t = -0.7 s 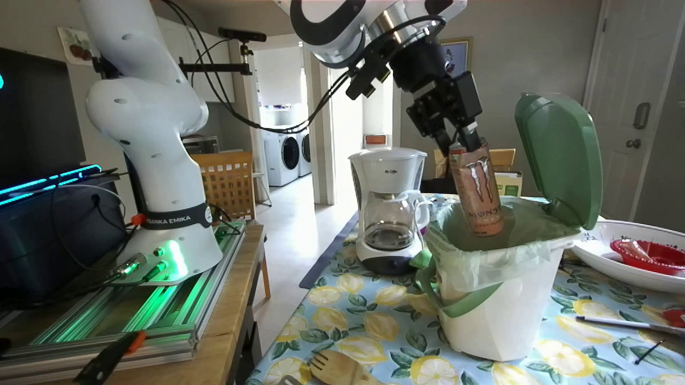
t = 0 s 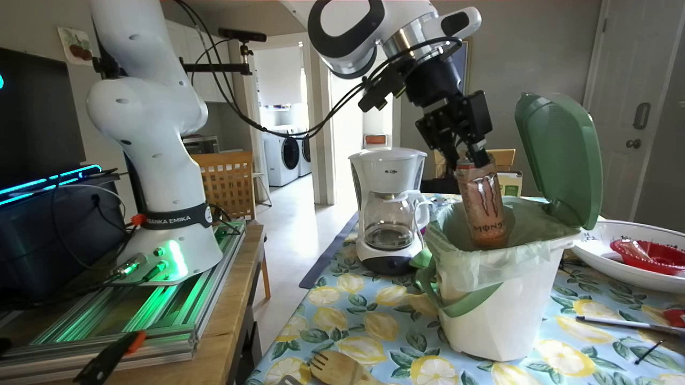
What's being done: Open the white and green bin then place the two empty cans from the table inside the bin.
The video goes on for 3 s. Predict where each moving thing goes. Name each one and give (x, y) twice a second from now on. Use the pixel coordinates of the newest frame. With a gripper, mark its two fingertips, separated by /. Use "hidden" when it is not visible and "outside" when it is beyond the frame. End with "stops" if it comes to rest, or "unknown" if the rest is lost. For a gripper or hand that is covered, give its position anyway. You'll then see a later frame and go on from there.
gripper: (482, 165)/(459, 169) (489, 160)/(453, 166) (488, 160)/(452, 165) (465, 164)/(439, 163) (434, 151)/(420, 148) (409, 143)/(402, 139) (405, 140)/(400, 137)

